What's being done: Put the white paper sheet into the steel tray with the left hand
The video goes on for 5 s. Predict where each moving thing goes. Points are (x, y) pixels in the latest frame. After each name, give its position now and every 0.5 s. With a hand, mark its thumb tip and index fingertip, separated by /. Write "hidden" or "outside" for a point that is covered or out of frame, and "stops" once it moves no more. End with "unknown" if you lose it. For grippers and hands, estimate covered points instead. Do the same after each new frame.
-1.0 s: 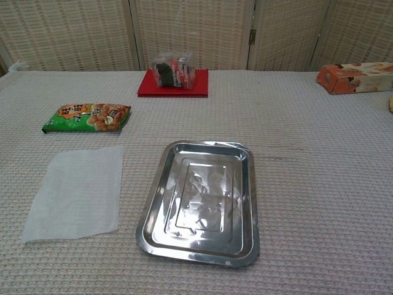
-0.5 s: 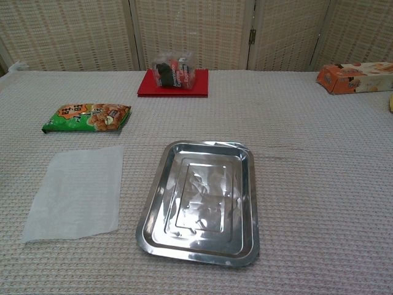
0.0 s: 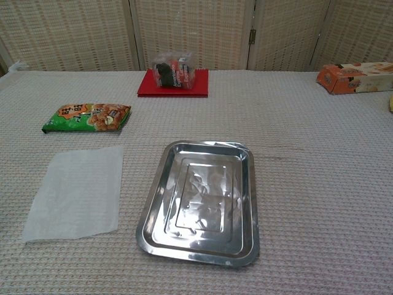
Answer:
white paper sheet: (79, 194) (79, 194) (79, 194) (79, 194) (81, 192) (89, 186) (88, 168) (111, 133) (174, 175) (204, 202) (207, 204)
left robot hand: outside (15, 206)/(30, 182) (47, 199)/(60, 184) (32, 201)/(46, 186) (33, 209)/(50, 191) (53, 207)/(65, 194) (45, 185)/(46, 179) (59, 156)/(51, 152) (121, 197)/(112, 192) (161, 217)/(164, 209) (169, 218)/(222, 179)

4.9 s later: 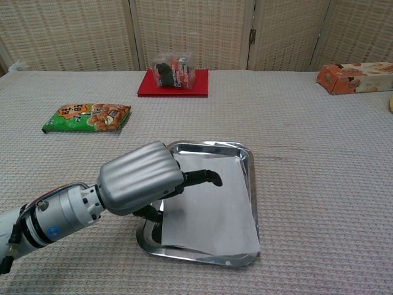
white paper sheet: (208, 205) (203, 202) (196, 199) (198, 202) (198, 202) (198, 202) (198, 202) (199, 202) (202, 203) (206, 203) (207, 203)
left robot hand: (171, 219)/(220, 185) (165, 213)/(229, 157) (161, 197)/(224, 151) (138, 177)/(204, 128) (131, 162)/(175, 120) (115, 173)/(149, 173) (139, 163)/(167, 164) (155, 171)/(184, 170) (157, 177)/(185, 176) (162, 177)/(191, 175) (152, 153)/(188, 147)

